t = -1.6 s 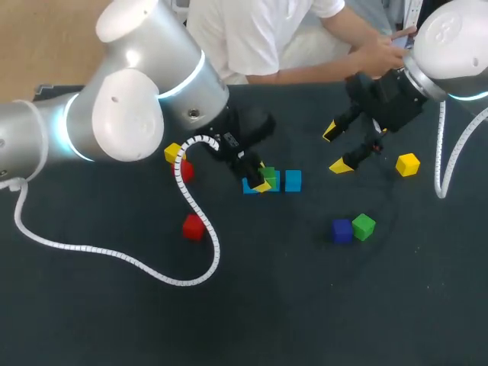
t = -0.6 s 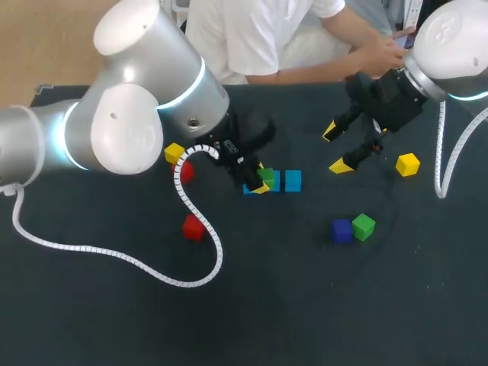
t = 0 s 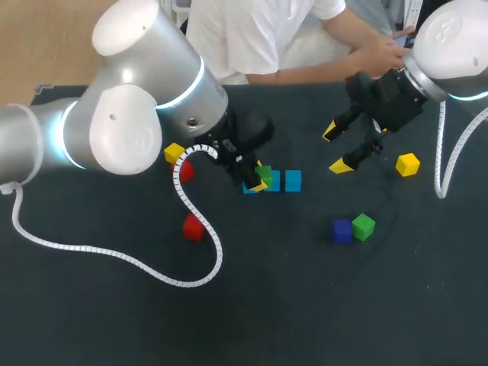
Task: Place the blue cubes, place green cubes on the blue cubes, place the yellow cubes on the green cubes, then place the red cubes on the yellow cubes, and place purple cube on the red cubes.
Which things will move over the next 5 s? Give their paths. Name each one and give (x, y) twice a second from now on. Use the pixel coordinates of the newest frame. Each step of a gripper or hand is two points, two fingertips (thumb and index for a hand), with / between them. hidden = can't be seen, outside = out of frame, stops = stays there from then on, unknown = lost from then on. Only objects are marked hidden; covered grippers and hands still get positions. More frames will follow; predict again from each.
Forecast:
smartphone: (403, 42) (403, 38) (403, 34) stops
hand on the left: (392, 37)/(409, 51) (392, 34)/(411, 47) (391, 31)/(414, 43) stops
hand on the right: (415, 27)/(409, 48) (414, 24)/(410, 44) (413, 20)/(411, 40) stops
robot's left gripper: (260, 174)/(261, 186) (261, 172)/(262, 184) (260, 174)/(261, 186) (260, 170)/(261, 182) (259, 171)/(260, 182) (260, 170)/(261, 182) (260, 171)/(261, 182) (260, 165)/(262, 187) (258, 159)/(261, 189) (259, 162)/(261, 183) (259, 166)/(261, 178)

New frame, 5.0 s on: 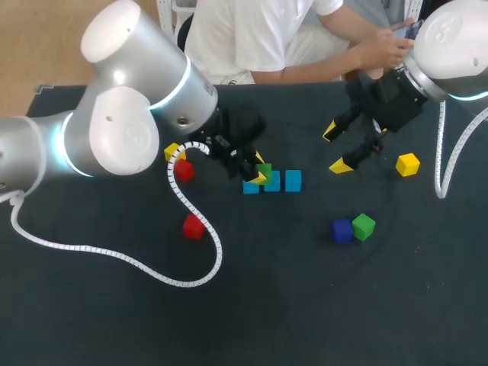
robot's left gripper: (259, 166)/(261, 178) (257, 165)/(259, 177) (257, 166)/(259, 178) (258, 164)/(259, 176) (257, 165)/(259, 177) (254, 150)/(261, 184) (248, 150)/(250, 190) (237, 152)/(238, 193) stops
robot's right gripper: (333, 169)/(328, 140) (333, 169)/(328, 140) (333, 169)/(328, 140) (333, 169)/(328, 140) (333, 169)/(328, 140) (333, 169)/(328, 140) (333, 169)/(328, 140) (334, 169)/(328, 140) (333, 169)/(328, 140) (363, 181)/(345, 152) (389, 211)/(360, 180)

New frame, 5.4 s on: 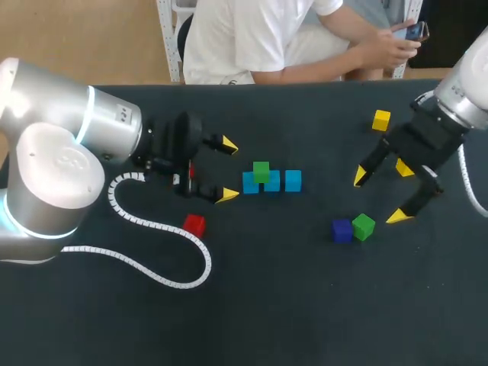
green cube: (364, 227) (364, 227) (364, 227) (362, 225) (362, 220) (355, 197) (342, 179) (331, 168) (324, 163) (315, 167) (300, 170)
robot's right gripper: (388, 219)/(358, 185) (384, 226)/(350, 196) (380, 232)/(346, 202) (374, 233)/(353, 213) (366, 224)/(356, 213) (360, 201)/(354, 190) (348, 183)/(344, 171) (332, 168)/(330, 157) (328, 166)/(326, 154) (320, 177)/(318, 166) (302, 176)/(301, 165)

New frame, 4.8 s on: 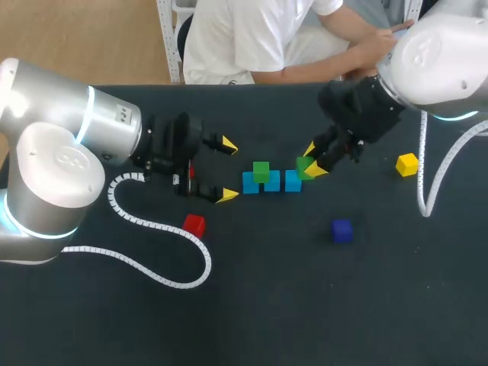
green cube: (306, 169) (292, 173) (287, 169) stops
smartphone: (404, 34) (404, 34) hidden hidden (379, 44) hidden hidden hidden hidden hidden hidden
hand on the left: (391, 30)/(416, 45) (392, 30)/(416, 45) outside outside (192, 51)/(195, 59) (217, 44)/(223, 53) (242, 35)/(249, 46) (242, 29)/(246, 38) (257, 21)/(261, 30) (255, 22)/(260, 32) (258, 17)/(264, 28)
hand on the right: (414, 21)/(413, 43) (414, 21)/(413, 43) outside outside (399, 26)/(385, 52) (367, 13)/(364, 29) (335, 0)/(344, 5) outside outside outside outside
robot's right gripper: (309, 172)/(308, 161) (296, 178)/(294, 167) (291, 173)/(290, 162) (291, 175)/(291, 164) (288, 176)/(287, 166) (288, 174)/(288, 164) (288, 175)/(288, 165) (288, 178)/(288, 162) (291, 182)/(291, 151) (305, 175)/(304, 157) (305, 171)/(305, 171)

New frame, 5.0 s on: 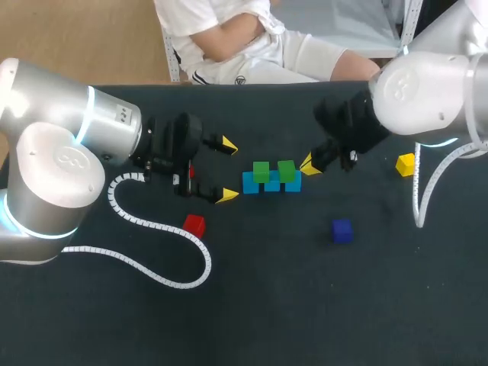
hand on the left: (258, 17)/(264, 28) (256, 14)/(264, 27) (258, 16)/(264, 29) (258, 20)/(264, 31) (258, 22)/(264, 33) (258, 23)/(264, 34) (258, 23)/(264, 34) (258, 23)/(264, 34) (258, 22)/(264, 33) (251, 30)/(257, 39) (237, 49)/(239, 55)
robot's left gripper: (234, 152)/(234, 193) (234, 152)/(234, 193) (234, 152)/(234, 193) (234, 152)/(234, 193) (234, 152)/(234, 193) (216, 142)/(216, 181) (213, 140)/(209, 176) stops
robot's right gripper: (305, 171)/(305, 171) (300, 173)/(300, 173) (301, 172)/(301, 172) (311, 166)/(311, 159) (327, 177)/(322, 145) (332, 181)/(327, 146) (351, 183)/(344, 146) (410, 185)/(403, 148) (431, 182)/(419, 141) (432, 181)/(420, 140) (441, 178)/(429, 138)

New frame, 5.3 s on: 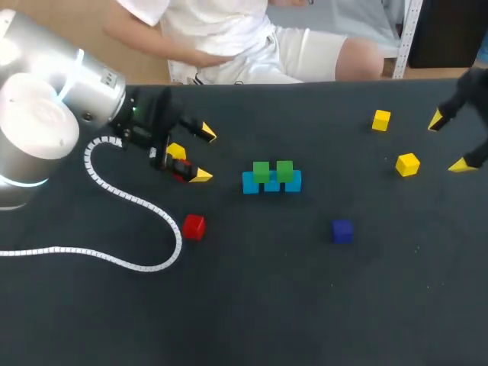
yellow cube: (408, 165) (408, 165) (408, 165) (408, 165) (408, 165) (408, 165) (408, 165) (409, 164) (408, 153) (398, 142) (379, 133)
smartphone: hidden hidden (331, 13) (332, 17) (333, 21) (332, 24) (332, 26) (332, 27) stops
hand on the left: (233, 57)/(228, 62) (242, 51)/(243, 55) (251, 44)/(258, 49) (260, 42)/(269, 45) (270, 40)/(280, 42) (291, 50)/(300, 48) (282, 50)/(291, 55) (277, 43)/(285, 48) (277, 32)/(285, 34) (280, 21)/(290, 23) (275, 31)/(283, 35)
hand on the right: outside outside (336, 2)/(342, 24) (341, 4)/(343, 26) (346, 8)/(345, 30) (350, 10)/(345, 33) (351, 12)/(345, 35) (351, 13)/(344, 36) (351, 12)/(344, 35) (349, 13)/(340, 37) (348, 15)/(339, 39)
robot's right gripper: (451, 169)/(433, 131) (436, 168)/(415, 135) (435, 179)/(415, 147) (426, 181)/(407, 149) (425, 176)/(406, 145) (421, 176)/(402, 147) (418, 176)/(400, 149) (411, 168)/(405, 159) (414, 156)/(408, 147) (405, 145)/(400, 135) (383, 136)/(377, 125)

